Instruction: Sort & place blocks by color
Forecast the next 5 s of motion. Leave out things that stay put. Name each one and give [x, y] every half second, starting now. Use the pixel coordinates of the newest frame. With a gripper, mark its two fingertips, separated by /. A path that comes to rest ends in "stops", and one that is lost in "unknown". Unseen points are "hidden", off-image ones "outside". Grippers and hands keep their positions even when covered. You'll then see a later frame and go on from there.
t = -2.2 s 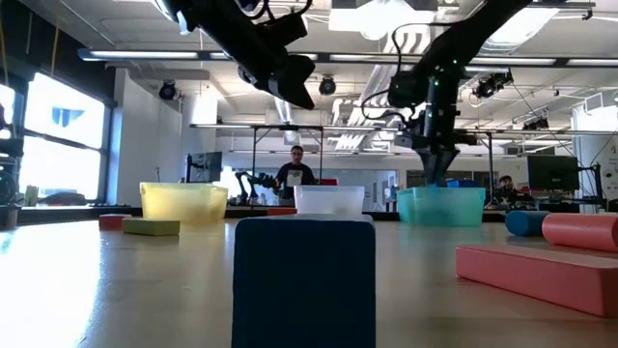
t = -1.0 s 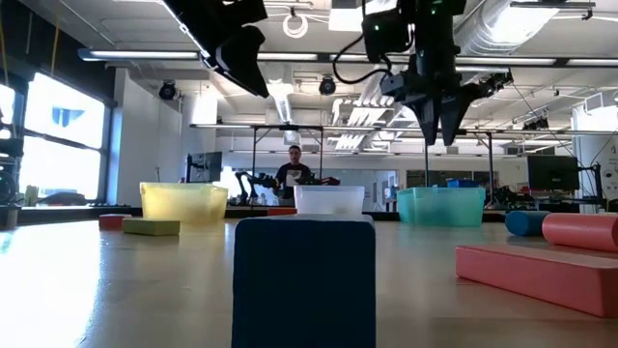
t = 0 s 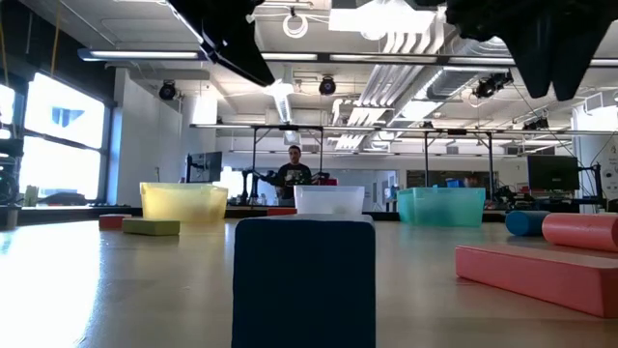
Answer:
red cylinder block: [585, 231] [585, 231] [585, 231] [583, 231] [485, 193] [366, 132] [328, 83] [320, 57] [313, 44] [305, 31] [281, 87]
robot's left gripper: [269, 84]/[273, 83] [270, 81]/[274, 79] [270, 81]/[274, 80] [269, 83]/[274, 83] [273, 99]/[278, 93] [282, 95]/[288, 81] [292, 78]/[299, 58] [300, 62]/[307, 34] [305, 50]/[310, 21] [309, 32]/[311, 23] [285, 89]/[289, 83]
robot's right gripper: [540, 100]/[565, 101] [576, 158]/[604, 155] [583, 218]/[612, 215] [607, 257]/outside [499, 217]/[512, 220] [350, 135]/[356, 143] [321, 81]/[324, 90] [312, 53]/[314, 62] [299, 29]/[301, 39] [299, 27]/[300, 38] [307, 42]/[311, 63]

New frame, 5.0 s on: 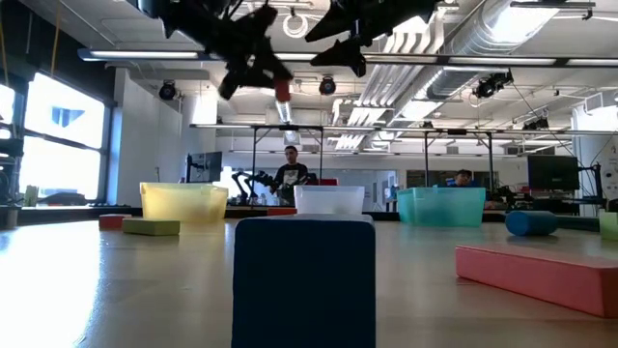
red cylinder block: [281, 87] [229, 130] [218, 159] [212, 167] [199, 201] [180, 213] [174, 213] stops
robot's left gripper: [285, 89]/[289, 83] [230, 130]/[237, 129] [221, 157]/[227, 158] [213, 162]/[223, 164] [216, 162]/[230, 163] [245, 137]/[258, 133] [281, 107]/[289, 97] [293, 87]/[296, 72] [293, 67]/[294, 46] [295, 49]/[296, 21] [293, 35]/[294, 0]
robot's right gripper: [307, 42]/[311, 63] [312, 51]/[317, 71] [312, 52]/[317, 71] [313, 54]/[319, 73] [318, 60]/[324, 79] [349, 83]/[358, 103] [398, 95]/[417, 112] [483, 85]/[506, 106] outside outside outside

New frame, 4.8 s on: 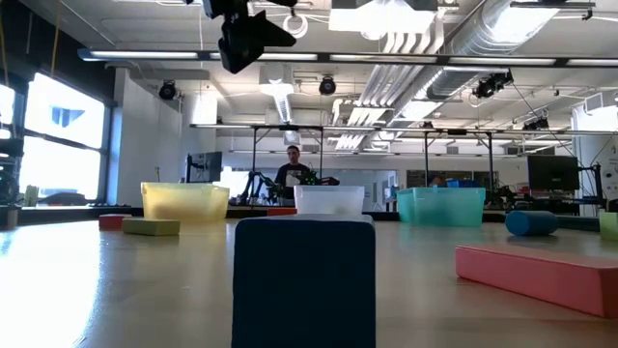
yellow block: hidden hidden hidden hidden [437, 164] [384, 146] [340, 133] [328, 144] [331, 177] [325, 210] [325, 210]
robot's left gripper: [295, 40]/[296, 8] [286, 22]/outside [285, 20]/outside [295, 46]/[302, 19] [300, 73]/[311, 59] [295, 85]/[303, 78] [279, 103]/[288, 98] [264, 120]/[275, 115] [224, 143]/[232, 137] [181, 163]/[185, 159] [128, 175]/[136, 177]
robot's right gripper: outside outside outside outside [525, 193]/[528, 201] [345, 143]/[353, 152] [332, 112]/[338, 118] [320, 146]/[326, 149] [326, 182]/[332, 183] [318, 176]/[336, 183] [302, 136]/[319, 142]

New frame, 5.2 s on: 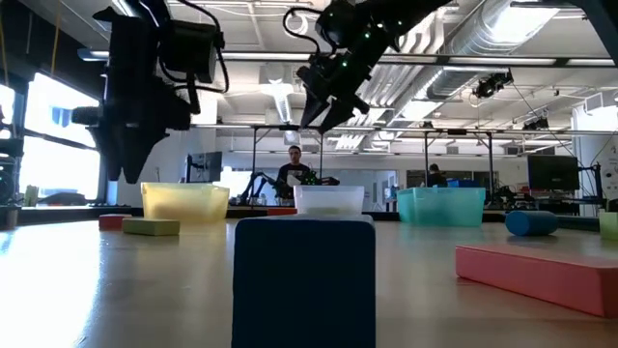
small red block: [115, 221] [115, 221] [115, 221] [117, 219] [130, 205] [154, 181] [178, 157] [192, 142] hidden hidden hidden
robot's left gripper: [117, 180]/[131, 183] [109, 182]/[134, 186] [106, 193]/[133, 197] [99, 216]/[126, 223] [103, 221]/[128, 228] [130, 222]/[131, 223] [187, 169]/[189, 169] [195, 150]/[197, 150] [191, 170]/[197, 171] [198, 170]/[206, 170] [219, 163]/[227, 161]
robot's right gripper: [302, 127]/[319, 133] [308, 127]/[320, 129] [308, 128]/[318, 128] [308, 127]/[316, 128] [306, 126]/[315, 127] [308, 127]/[318, 128] [319, 114]/[333, 120] [314, 104]/[332, 113] [368, 117]/[392, 122] [450, 101]/[470, 101] [574, 87]/[577, 86]

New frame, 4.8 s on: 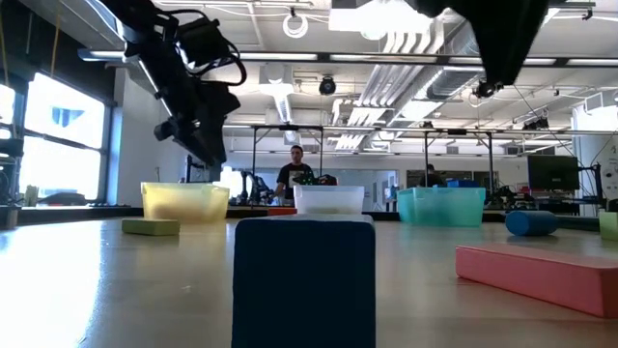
blue block: hidden hidden hidden hidden hidden hidden hidden hidden [385, 143] [411, 156] [445, 179]
robot's left gripper: [215, 164]/[224, 162] [221, 162]/[229, 160] [222, 161]/[229, 159] [211, 166]/[217, 165] [208, 167]/[214, 166] [208, 167]/[215, 166] [215, 164]/[221, 163] [242, 148]/[248, 146] [255, 140]/[259, 136] [268, 125]/[272, 115] [272, 119]/[275, 108]
robot's right gripper: [497, 85]/[511, 85] outside outside outside outside outside outside [603, 178]/[605, 181] [391, 154]/[398, 155] [416, 149]/[422, 148] [450, 178]/[455, 177]

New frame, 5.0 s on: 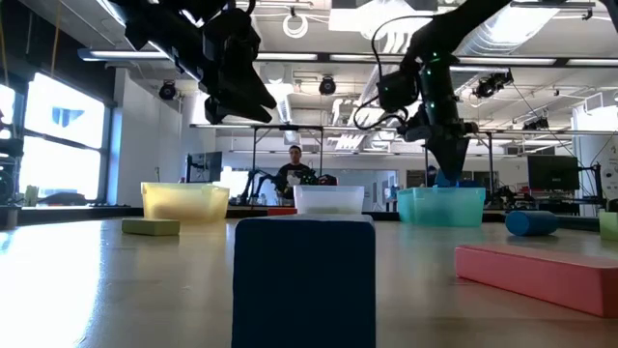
blue block: [445, 179] [448, 207] [446, 217] stops
flat red block: [283, 213] [283, 213] [283, 213] [283, 213] [283, 213] [283, 213] [287, 213] [256, 184] [225, 155] [187, 166] [190, 207]
robot's left gripper: [272, 119]/[275, 108] [270, 120]/[275, 104] [273, 116]/[272, 102] [277, 160]/[275, 152] [285, 189]/[283, 185] [285, 228]/[282, 229] [297, 223]/[296, 224] [284, 203]/[286, 204] [225, 152]/[230, 154] [189, 165]/[194, 167] [183, 170]/[195, 175]
robot's right gripper: [450, 178]/[455, 177] [450, 184]/[460, 180] [423, 162]/[439, 163] [398, 146]/[417, 149] [394, 145]/[414, 146] [388, 143]/[409, 145] [390, 144]/[410, 145] [389, 143]/[407, 146] [392, 142]/[407, 146] [418, 136]/[431, 141] [455, 124]/[464, 122]

